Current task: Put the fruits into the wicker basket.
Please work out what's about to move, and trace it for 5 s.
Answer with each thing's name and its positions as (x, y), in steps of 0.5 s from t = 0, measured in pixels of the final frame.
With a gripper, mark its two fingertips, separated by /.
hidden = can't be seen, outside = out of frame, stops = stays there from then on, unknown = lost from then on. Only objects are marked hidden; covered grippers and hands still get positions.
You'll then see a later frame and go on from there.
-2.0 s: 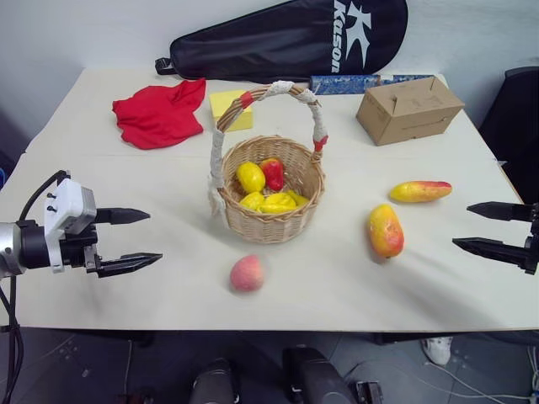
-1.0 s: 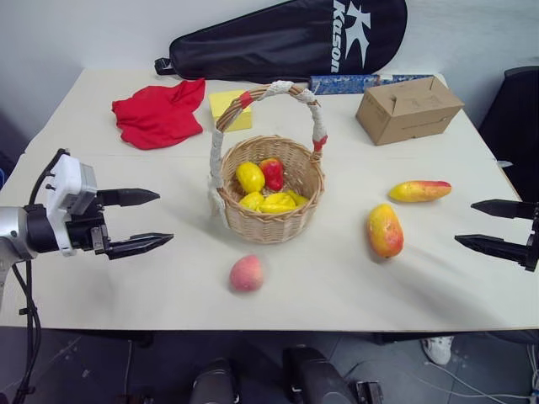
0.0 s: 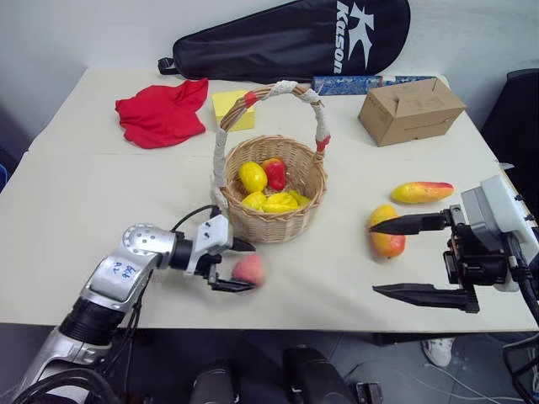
pink peach: (248, 272) (217, 266) (203, 210) (269, 181) (293, 179) (293, 179) (292, 179) (286, 178) (286, 174) (286, 174) (279, 174)
plump yellow-orange mango: (386, 231) (386, 231) (386, 231) (386, 231) (386, 231) (386, 230) (373, 218) (302, 173) (262, 178) (265, 176) (259, 177)
slender yellow-red mango: (420, 191) (420, 191) (420, 191) (420, 191) (420, 191) (420, 191) (419, 190) (413, 188) (418, 185) (412, 183) (408, 182)
wicker basket with handle: (269, 175) (269, 175) (269, 175) (269, 175) (269, 175) (269, 175) (268, 175) (260, 173) (260, 173) (260, 173) (252, 171)
left gripper: (256, 249)/(256, 286) (221, 249)/(230, 274) (202, 192)/(217, 213) (255, 153)/(276, 181) (261, 136)/(286, 168) (227, 177)/(223, 233) (228, 157)/(225, 213) (209, 142)/(211, 194) (220, 151)/(222, 203) (231, 143)/(232, 197) (232, 138)/(236, 194)
right gripper: (368, 230)/(372, 288) (359, 221)/(361, 274) (355, 209)/(355, 258) (365, 204)/(358, 252) (379, 199)/(363, 243) (400, 209)/(371, 228) (383, 206)/(354, 221) (313, 157)/(284, 183) (272, 151)/(245, 172) (419, 134)/(387, 167) (399, 157)/(392, 197)

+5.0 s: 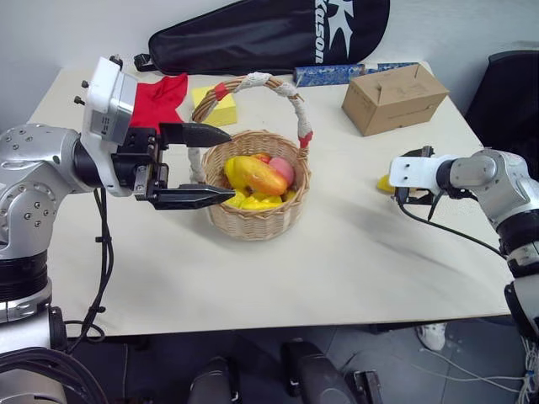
pink peach: (279, 174) (279, 174) (279, 174) (279, 174) (279, 174) hidden (279, 174) (279, 174) (285, 176) (334, 183) (435, 187)
plump yellow-orange mango: (259, 177) (259, 177) (259, 177) (259, 177) (259, 177) (259, 177) (259, 177) (260, 177) (267, 176) (312, 171) (414, 167)
slender yellow-red mango: (408, 182) (404, 181) (403, 183) (398, 189) (380, 190) (272, 178) (229, 188) (226, 188) (233, 182) (278, 160) (384, 148)
wicker basket with handle: (252, 171) (252, 171) (252, 171) (252, 171) (252, 171) (252, 171) (252, 171) (252, 171) (258, 168) (309, 156) (417, 154)
left gripper: (232, 138)/(236, 194) (226, 131)/(232, 187) (220, 129)/(225, 182) (219, 127)/(225, 181) (216, 125)/(224, 179) (188, 133)/(199, 182) (192, 134)/(203, 183) (199, 133)/(209, 183) (206, 129)/(217, 178) (217, 124)/(226, 175) (235, 125)/(239, 174)
right gripper: (399, 157)/(392, 197) (405, 167)/(400, 191) (409, 171)/(398, 190) (402, 178)/(391, 197) (386, 180)/(375, 199) (285, 163)/(270, 190) (262, 146)/(243, 176) (318, 133)/(294, 152) (292, 126)/(276, 133) (344, 131)/(334, 134) (461, 142)/(445, 146)

